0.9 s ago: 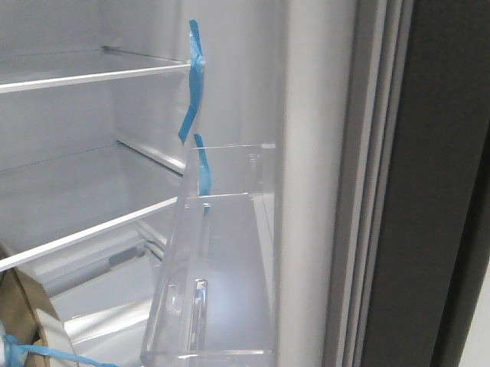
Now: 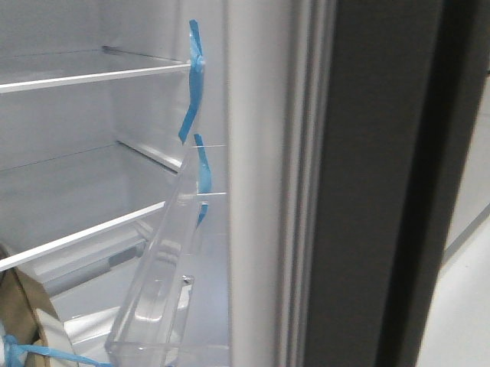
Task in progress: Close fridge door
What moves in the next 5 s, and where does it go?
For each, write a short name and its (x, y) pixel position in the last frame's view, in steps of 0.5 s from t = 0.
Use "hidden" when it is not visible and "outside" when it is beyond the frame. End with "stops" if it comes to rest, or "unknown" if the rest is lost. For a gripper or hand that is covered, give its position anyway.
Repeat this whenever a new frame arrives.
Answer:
dark gray fridge door: (322, 187) (249, 183) (215, 183) (180, 182) (153, 182) stops

